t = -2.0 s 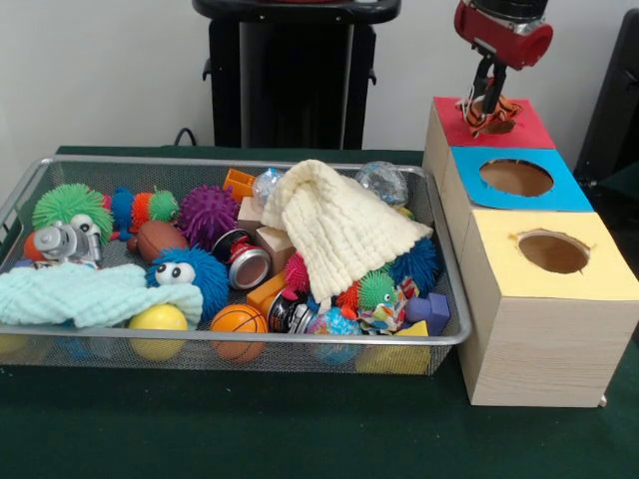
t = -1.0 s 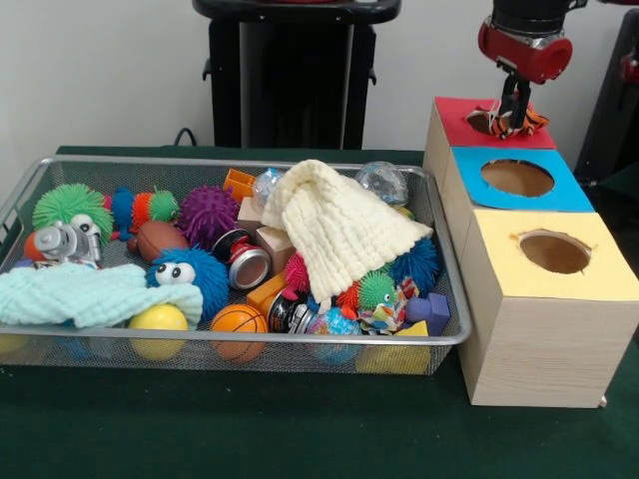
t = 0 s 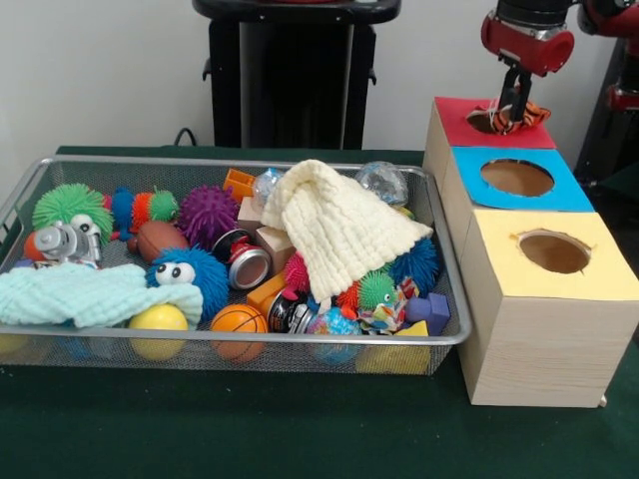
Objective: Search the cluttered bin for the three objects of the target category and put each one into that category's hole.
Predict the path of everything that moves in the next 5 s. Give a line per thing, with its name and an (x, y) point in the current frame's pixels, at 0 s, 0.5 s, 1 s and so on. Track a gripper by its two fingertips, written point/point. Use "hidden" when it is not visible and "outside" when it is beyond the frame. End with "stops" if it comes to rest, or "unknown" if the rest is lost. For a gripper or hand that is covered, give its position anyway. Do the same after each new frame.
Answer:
orange and black striped cloth: (512, 117) (498, 120) (485, 124) (484, 124) hidden hidden hidden hidden hidden hidden hidden
gripper: (503, 113)/(502, 113) (486, 123)/(486, 122) (465, 135)/(465, 134) (482, 140)/(468, 129) (484, 141)/(468, 129) (491, 134)/(473, 121) (494, 124)/(475, 113) (498, 116)/(478, 104) stops

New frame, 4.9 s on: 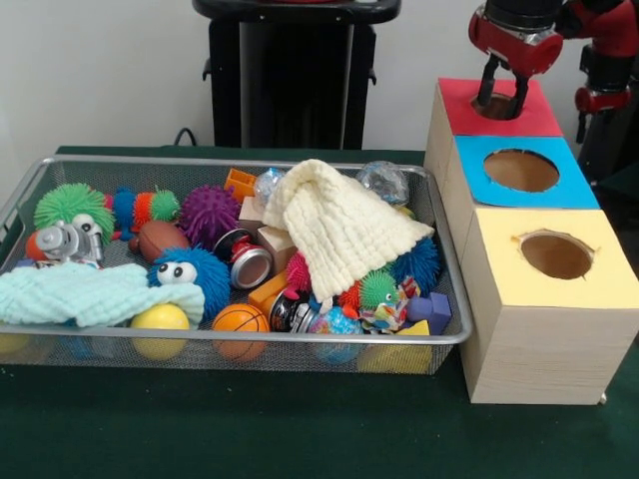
gripper: (499, 115)/(480, 103) (499, 114)/(480, 102) (488, 79)/(488, 79) (490, 61)/(490, 61) (477, 64)/(477, 64) (447, 64)/(447, 64) (363, 59)/(363, 59) (293, 69)/(293, 69) (308, 80)/(308, 80) (334, 76)/(334, 76) (350, 74)/(350, 74)

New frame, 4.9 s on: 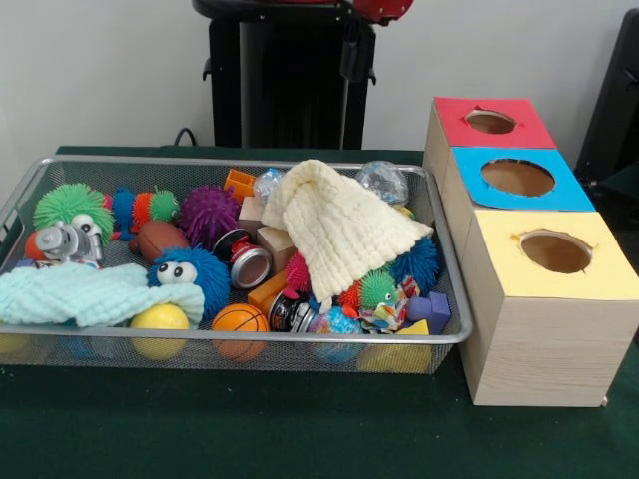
gripper: (343, 74)/(343, 74) (370, 73)/(370, 73) (373, 73)/(373, 73) (376, 73)/(376, 73) (377, 73)/(377, 73) (371, 73)/(371, 73) (370, 71)/(370, 71) (358, 71)/(358, 71) (355, 72)/(355, 72) (355, 72)/(355, 72) (326, 48)/(326, 48)

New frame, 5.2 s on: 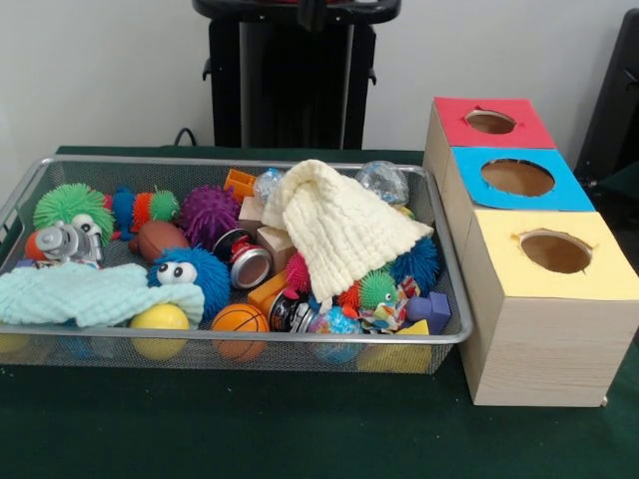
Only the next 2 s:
gripper: (293, 13)/(293, 13) (217, 34)/(217, 34) (155, 115)/(155, 115) (204, 213)/(204, 213) (272, 266)/(272, 266)

